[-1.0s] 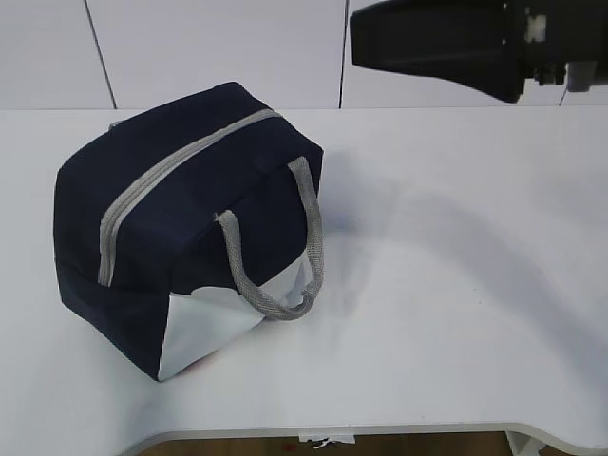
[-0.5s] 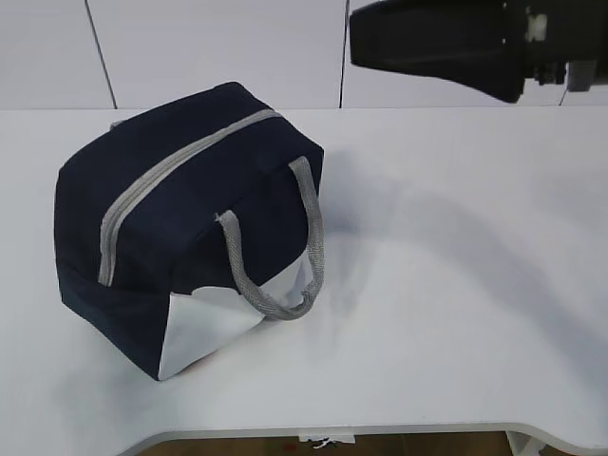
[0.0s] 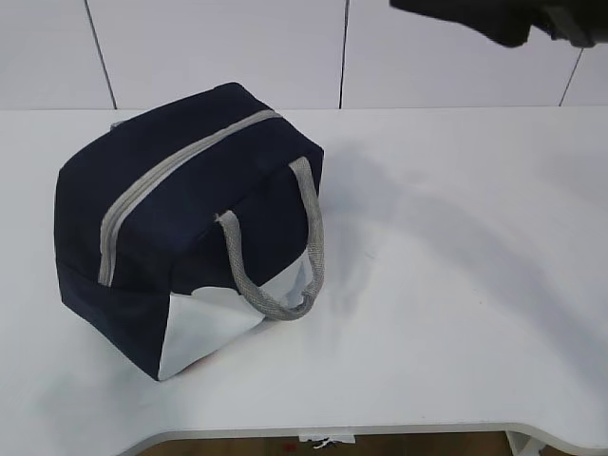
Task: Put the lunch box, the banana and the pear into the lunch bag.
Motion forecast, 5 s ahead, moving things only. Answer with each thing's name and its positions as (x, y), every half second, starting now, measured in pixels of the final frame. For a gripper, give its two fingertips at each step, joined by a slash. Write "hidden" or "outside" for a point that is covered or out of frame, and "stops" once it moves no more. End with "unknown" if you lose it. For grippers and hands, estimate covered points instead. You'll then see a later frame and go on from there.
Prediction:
robot's right gripper: outside outside outside outside (468, 3)/outside (535, 8)/(583, 2) outside outside stops

